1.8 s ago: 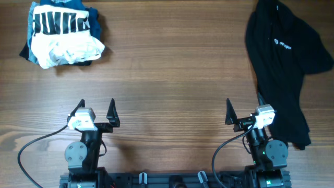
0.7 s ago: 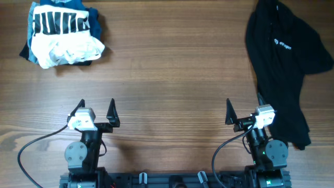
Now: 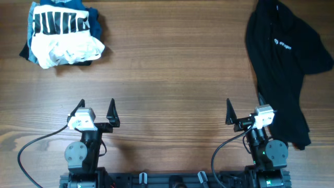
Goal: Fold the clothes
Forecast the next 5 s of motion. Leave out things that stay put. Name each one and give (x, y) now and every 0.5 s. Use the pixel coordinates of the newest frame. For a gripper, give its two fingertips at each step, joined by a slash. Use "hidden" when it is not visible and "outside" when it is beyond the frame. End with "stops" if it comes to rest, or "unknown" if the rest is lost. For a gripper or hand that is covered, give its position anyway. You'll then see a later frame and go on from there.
black polo shirt with white logo: (284, 68) (284, 68) (284, 68) (284, 68) (284, 68) (284, 68) (285, 68) (263, 71) (210, 80) (217, 73) (221, 70)
robot's left gripper: (85, 100)/(112, 99) (84, 98)/(111, 98) (77, 79)/(107, 79) (81, 59)/(109, 56) (93, 67)/(117, 63) (94, 64)/(118, 60) (98, 63)/(122, 60) (99, 50)/(120, 49) (90, 53)/(111, 49) (113, 54)/(133, 54) (168, 56)/(188, 66)
robot's right gripper: (229, 100)/(258, 94) (227, 100)/(256, 91) (230, 75)/(261, 65) (217, 32)/(244, 24) (236, 19)/(260, 19) (259, 41)/(277, 44) (252, 50)/(258, 51) (237, 56)/(237, 56) (183, 74)/(183, 74) (219, 24)/(219, 24) (217, 30)/(217, 30)

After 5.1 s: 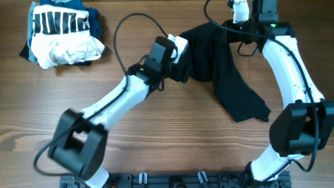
black polo shirt with white logo: (221, 70) (222, 70) (223, 70) (221, 70) (220, 75) (221, 84) (213, 92) (208, 89) stops
robot's left gripper: (173, 57)/(193, 66) (198, 63)/(217, 76) (199, 63)/(213, 70) (187, 33)/(187, 33) (153, 30)/(153, 30) (167, 43)/(167, 43) (139, 39)/(139, 39) (148, 43)/(148, 43) (190, 63)/(190, 63) (195, 72)/(199, 77) (193, 80)/(193, 80)
robot's right gripper: (219, 30)/(219, 30) (228, 29)/(228, 29) (230, 28)/(230, 28) (237, 39)/(238, 39) (244, 57)/(244, 57) (226, 60)/(226, 60) (204, 57)/(204, 57) (205, 47)/(226, 47) (218, 45)/(238, 48) stops

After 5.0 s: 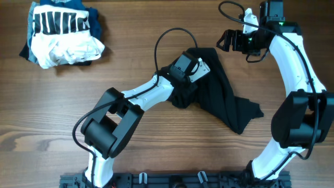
black polo shirt with white logo: (207, 88) (204, 85) (195, 75) (181, 62) (180, 62) (184, 57) (194, 58) (197, 72) (198, 74) stops
robot's left gripper: (193, 80)/(193, 80) (175, 52)/(175, 53) (158, 13)/(158, 13) outside outside outside (113, 9)/(113, 9) (140, 32)/(140, 32) (149, 44)/(149, 44) (152, 41)/(152, 41) (152, 41)/(152, 41)
robot's right gripper: (218, 45)/(239, 48) (220, 49)/(238, 52) (221, 61)/(238, 61) (200, 73)/(216, 70) (187, 96)/(198, 93) (222, 67)/(222, 67) (269, 52)/(269, 53) (265, 48)/(265, 48) (243, 42)/(253, 46) (233, 73)/(243, 78) (243, 69)/(251, 73)

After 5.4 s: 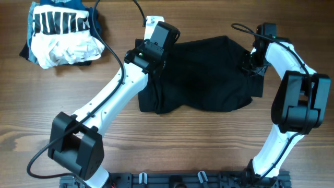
black polo shirt with white logo: (198, 75) (197, 76) (204, 55) (193, 46) (199, 65) (204, 79) (202, 77) stops
robot's left gripper: (150, 42)/(150, 42) (143, 37)/(144, 37) (122, 5)/(123, 5) outside (86, 13)/(87, 13) (143, 13)/(143, 13) (139, 8)/(164, 5) (119, 41)/(149, 42) (122, 95)/(146, 89) (138, 114)/(148, 112) (147, 99)/(148, 99)
robot's right gripper: (243, 70)/(244, 71) (258, 50)/(258, 50) (308, 35)/(308, 35) outside (313, 52)/(314, 52) (277, 33)/(277, 33) (263, 23)/(282, 29) (270, 32)/(290, 43) (260, 63)/(283, 76) (249, 64)/(270, 76) (250, 63)/(270, 74)

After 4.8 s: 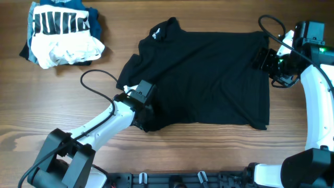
black polo shirt with white logo: (201, 77) (203, 74) (204, 72) (204, 72) (202, 72) (198, 70) (194, 69) (192, 69) (195, 68) (198, 67) (199, 68)
robot's left gripper: (143, 115)/(143, 115) (150, 64)/(156, 62) (128, 92)/(153, 87) (143, 100)/(165, 100) (151, 105)/(151, 105) (131, 72)/(131, 71) (135, 69)/(136, 69) (136, 69)/(136, 69) (135, 70)/(135, 70) (149, 74)/(149, 74) (151, 76)/(151, 76)
robot's right gripper: (249, 63)/(270, 74) (250, 63)/(270, 74) (250, 61)/(270, 72) (250, 60)/(271, 71) (250, 61)/(271, 72) (240, 86)/(261, 97) (205, 109)/(220, 113) (207, 108)/(217, 111) (241, 110)/(241, 110) (239, 100)/(252, 107) (223, 117)/(235, 122)

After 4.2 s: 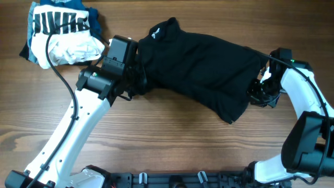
black polo shirt with white logo: (197, 67) (198, 68) (199, 68) (200, 69) (196, 77) (191, 85) (189, 90) (187, 94) stops
robot's left gripper: (138, 71)/(138, 71) (150, 76)/(150, 76) (151, 76)/(151, 76) (151, 76)/(151, 76) (134, 69)/(134, 69) (130, 79)/(130, 79) (143, 88)/(143, 88) (145, 96)/(147, 96) (142, 70)/(167, 71) (142, 58)/(160, 64) (144, 56)/(150, 59)
robot's right gripper: (248, 100)/(251, 102) (225, 106)/(239, 111) (223, 117)/(234, 123) (222, 118)/(231, 122) (248, 101)/(248, 101) (274, 99)/(274, 99) (259, 106)/(259, 106) (249, 114)/(250, 114) (252, 75)/(268, 83) (254, 67)/(270, 74) (254, 66)/(271, 73)

